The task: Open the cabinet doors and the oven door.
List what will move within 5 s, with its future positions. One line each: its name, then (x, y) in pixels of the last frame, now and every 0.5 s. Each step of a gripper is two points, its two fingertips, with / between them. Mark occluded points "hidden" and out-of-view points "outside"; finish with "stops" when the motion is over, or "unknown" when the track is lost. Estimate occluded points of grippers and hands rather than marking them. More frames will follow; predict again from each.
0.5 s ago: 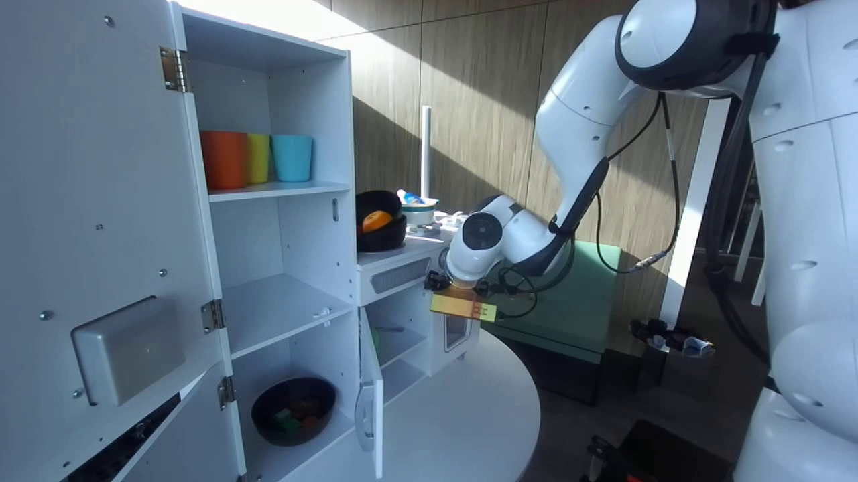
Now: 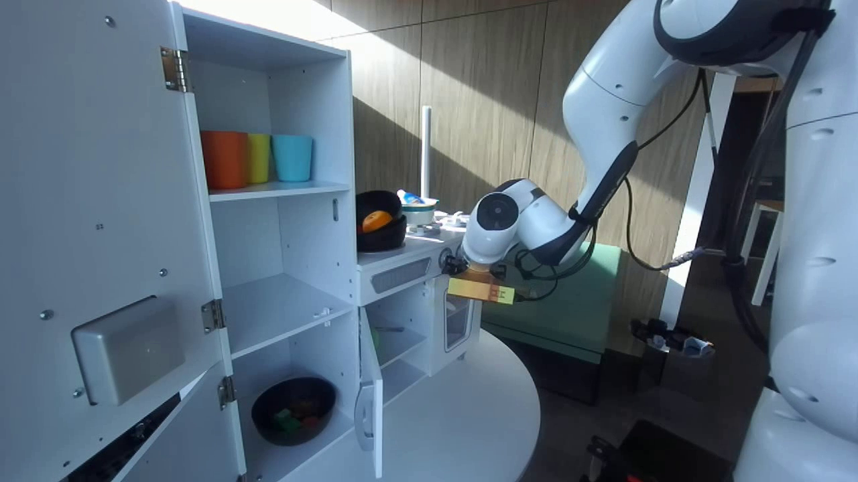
gripper: (486, 283)/(453, 277) (500, 281)/(468, 272) (499, 281)/(470, 269) (495, 287)/(466, 274) (490, 288)/(462, 274) (489, 292)/(461, 278) (498, 288)/(468, 279) (503, 282)/(472, 278) (498, 289)/(467, 280) (489, 292)/(461, 276) (482, 306)/(455, 287)

